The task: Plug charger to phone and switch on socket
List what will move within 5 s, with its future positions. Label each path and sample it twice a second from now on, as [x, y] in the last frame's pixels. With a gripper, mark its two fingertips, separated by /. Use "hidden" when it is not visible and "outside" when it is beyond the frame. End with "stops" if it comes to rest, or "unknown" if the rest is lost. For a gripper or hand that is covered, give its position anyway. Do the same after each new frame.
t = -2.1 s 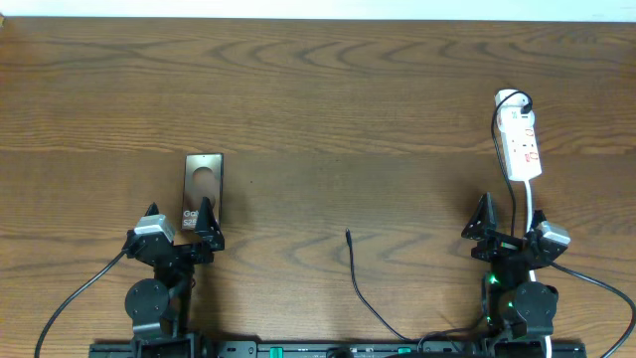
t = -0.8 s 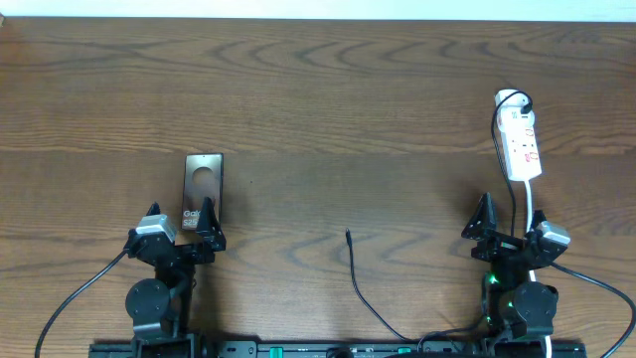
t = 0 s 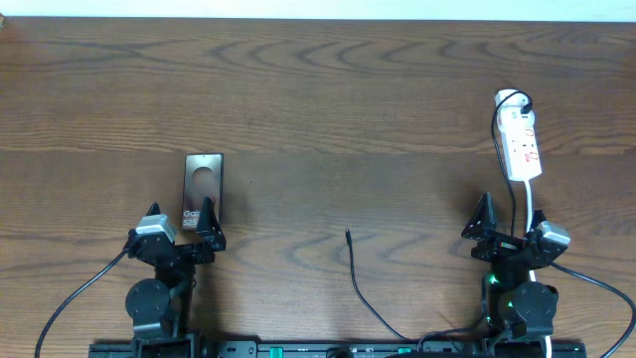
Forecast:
robot's left gripper: [162, 207]/[209, 201] [162, 207]/[208, 201] [162, 207]/[209, 201] [162, 207]/[209, 201] [162, 207]/[208, 201] [162, 207]/[209, 201] [162, 207]/[209, 201] [161, 205]/[208, 200] [141, 186]/[198, 185] [134, 130]/[190, 120] [163, 140]/[208, 132]

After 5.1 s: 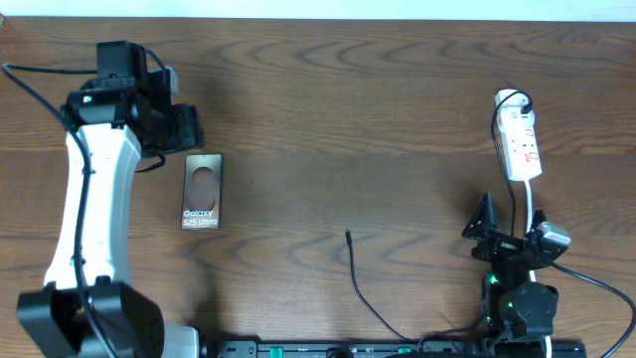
robot's left gripper: [176, 139]/[199, 135] [166, 140]/[214, 130] [157, 171]/[208, 162] [173, 163]/[223, 158] [173, 160]/[223, 156] [175, 192]/[223, 189] [177, 183]/[224, 180] [176, 192]/[221, 187] [177, 188]/[222, 186] [182, 183]/[226, 182] [172, 184]/[216, 181]

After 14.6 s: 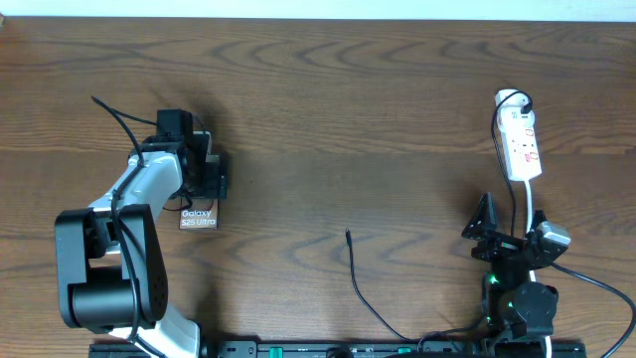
Galaxy smartphone: [200, 191] [200, 191] [200, 191] [200, 191] [200, 191] [200, 191] [208, 188] [230, 180] [254, 168] [271, 155] [275, 153]
robot's left gripper: [186, 188]/[221, 188] [187, 188]/[220, 188] [188, 188]/[219, 188] [188, 188]/[219, 188] [188, 188]/[219, 188] [188, 188]/[219, 188] [184, 179]/[216, 179] [197, 179]/[228, 175] [244, 173]/[261, 150] [269, 162]/[272, 130] [274, 164]/[273, 128]

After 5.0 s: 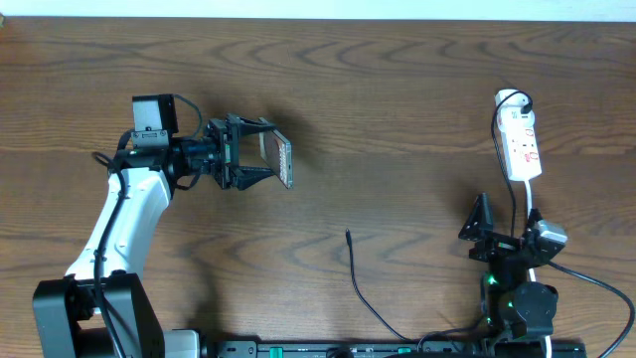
Galaxy smartphone: [275, 153] [274, 150] [271, 146] [262, 143] [253, 142] [251, 150] [262, 155] [274, 159] [279, 158] stops
robot's left gripper: [274, 164]/[273, 128] [272, 160]/[270, 124] [270, 157]/[268, 121] [261, 155]/[261, 120] [251, 154]/[251, 120] [252, 163]/[250, 128] [265, 170]/[264, 135] [275, 173]/[275, 138] [277, 174]/[277, 139] [281, 171]/[282, 136] [281, 171]/[282, 136]
robot's right gripper: [482, 196]/[530, 209] [468, 195]/[516, 201] [413, 116]/[450, 112] [346, 104]/[358, 112] [294, 150]/[312, 143] [282, 158]/[312, 145] [278, 163]/[309, 148] [275, 163]/[309, 152] [280, 159]/[307, 154] [271, 168]/[295, 163] [281, 164]/[291, 163]

